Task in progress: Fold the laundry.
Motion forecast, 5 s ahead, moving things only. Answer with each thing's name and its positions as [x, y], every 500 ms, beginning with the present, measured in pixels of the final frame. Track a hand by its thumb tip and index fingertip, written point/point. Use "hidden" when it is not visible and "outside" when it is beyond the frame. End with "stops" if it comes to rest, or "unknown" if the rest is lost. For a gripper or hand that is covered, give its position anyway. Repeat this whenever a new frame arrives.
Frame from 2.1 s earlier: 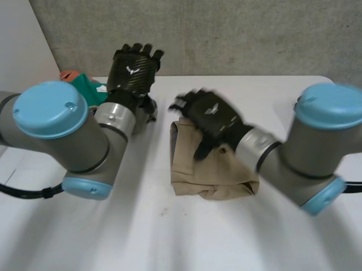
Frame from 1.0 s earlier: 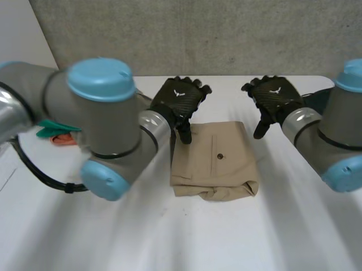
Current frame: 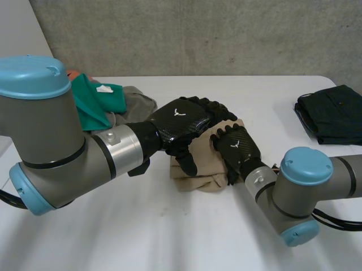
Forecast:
khaki shorts: [209, 155] [227, 116] [297, 85] [335, 92] [338, 102] stops
green towel: [76, 106] [76, 106] [76, 106] [76, 106] [76, 106] [76, 106] [76, 105] [96, 108] [175, 132] [174, 143] [173, 154]
left robot hand: [193, 174]/[236, 119] [188, 163]/[230, 104] [184, 159]/[225, 99] [181, 163]/[220, 104] [182, 163]/[220, 104] [148, 131]/[173, 74] [98, 94]/[104, 46] [108, 114]/[115, 81] [195, 137]/[218, 83] [159, 118]/[175, 76] [122, 98]/[131, 69]
right robot hand: [231, 182]/[213, 138] [249, 120]/[236, 89] [321, 83]/[312, 55] outside outside outside [269, 113]/[260, 58] [264, 154]/[249, 104] [278, 146]/[268, 96] [259, 157]/[245, 110] [241, 168]/[223, 125]

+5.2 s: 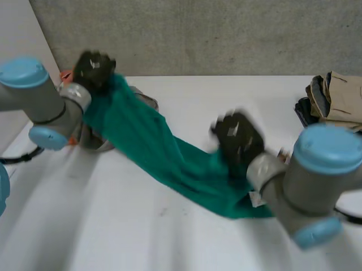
green towel: [173, 158] [191, 108] [195, 142] [197, 151] [199, 146] [200, 139] [208, 152] [215, 158] [210, 104] [211, 147] [212, 163]
left robot hand: [107, 90]/[114, 67] [101, 84]/[109, 51] [130, 137]/[150, 90] [137, 143]/[152, 109] [134, 144]/[143, 121] [124, 157]/[134, 129] [121, 170]/[134, 140] [121, 158]/[137, 126] [115, 84]/[125, 53] [114, 177]/[132, 148] [116, 205]/[136, 178]
right robot hand: [233, 172]/[214, 131] [290, 90]/[284, 61] [297, 101]/[292, 74] [296, 100]/[290, 72] [296, 108]/[288, 79] [294, 136]/[284, 108] [308, 160]/[295, 132] [325, 153]/[311, 125] [318, 73]/[311, 43] [326, 149]/[311, 121] [328, 173]/[311, 146]

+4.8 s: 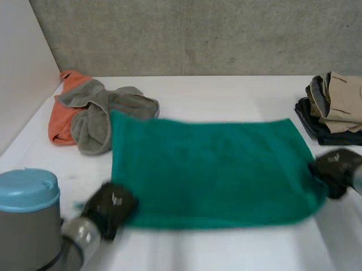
green towel: [212, 172] [213, 148] [214, 124] [221, 24] [218, 130] [215, 146] [214, 145] [214, 145] [221, 189] [223, 164] [223, 164]
left robot hand: [113, 233]/[136, 204] [120, 165]/[136, 137] [128, 97]/[136, 71] [104, 55]/[114, 14] [129, 187]/[146, 152] [106, 198]/[119, 157] [96, 186]/[107, 152] [92, 177]/[102, 154] [76, 229]/[103, 193] [117, 145]/[127, 121] [119, 144]/[132, 106]
right robot hand: [331, 195]/[312, 168] [324, 141]/[311, 113] [317, 86]/[310, 59] [338, 37]/[338, 8] [338, 145]/[332, 118] [336, 170]/[327, 143] [337, 170]/[328, 143] [339, 169]/[331, 142] [356, 190]/[339, 168] [332, 148]/[322, 125] [323, 163]/[315, 123]

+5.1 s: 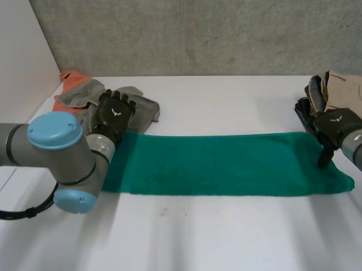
green towel: [223, 164] [223, 164] [267, 172] [214, 172] [215, 174] [215, 174] [215, 174] [207, 171] [204, 179] stops
left robot hand: [119, 144]/[134, 103] [120, 164]/[137, 118] [115, 161]/[132, 113] [109, 159]/[126, 108] [156, 157]/[174, 102] [192, 185]/[210, 138] [157, 167]/[168, 124] [128, 165]/[136, 111] [179, 164]/[193, 107] [179, 201]/[189, 149] [196, 175]/[234, 114]
right robot hand: [321, 166]/[314, 123] [338, 192]/[324, 159] outside [170, 192]/[151, 168] [251, 188]/[235, 137] [271, 205]/[257, 163] [273, 199]/[262, 167] [204, 171]/[191, 148] [232, 168]/[221, 116] [230, 193]/[218, 147] [227, 203]/[208, 157]

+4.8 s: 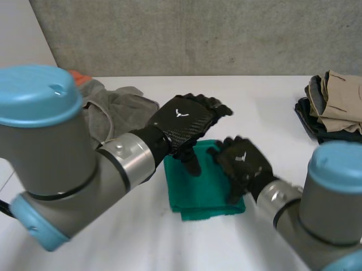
green towel: [204, 179] [201, 177] [196, 164] [290, 44] [342, 66] [343, 88] stops
grey towel: [108, 115] [108, 115] [108, 115] [108, 115] [108, 115] [108, 115] [108, 115] [108, 114] [115, 119] [145, 143] [175, 168]
left robot hand: [196, 173]/[231, 113] [197, 177]/[239, 116] [196, 175]/[237, 113] [182, 161]/[217, 99] [181, 164]/[214, 104] [182, 169]/[215, 111] [163, 154]/[191, 97] [91, 116]/[98, 74] [108, 132]/[115, 105] [141, 170]/[155, 138] [174, 209]/[195, 171]
right robot hand: [231, 202]/[209, 151] [221, 205]/[206, 167] [217, 178]/[200, 148] [317, 45]/[306, 27] outside outside outside [296, 116]/[293, 55] [280, 165]/[267, 114] [282, 182]/[263, 132] [283, 198]/[259, 150]

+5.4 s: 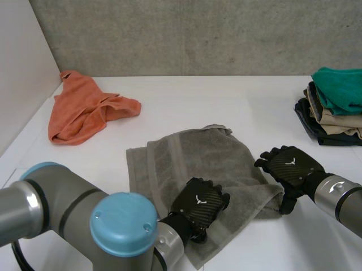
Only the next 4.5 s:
grey towel: [199, 187] [193, 166] [187, 149] [183, 156] [191, 153] [175, 160] [174, 155] [187, 151] [201, 147] [204, 146]
left robot hand: [200, 240]/[227, 198] [186, 178]/[204, 146] [171, 128]/[182, 103] [170, 137]/[180, 113] [146, 136]/[153, 113] [116, 125]/[122, 105] [112, 119]/[118, 98] [115, 138]/[123, 117] [117, 158]/[128, 135] [116, 178]/[132, 140]
right robot hand: [284, 212]/[256, 164] [278, 204]/[259, 157] [259, 197]/[249, 151] [222, 170]/[220, 136] [247, 97]/[239, 68] [246, 161]/[239, 115] [233, 190]/[229, 154] [246, 183]/[237, 149] [259, 175]/[245, 144] [263, 179]/[248, 146]

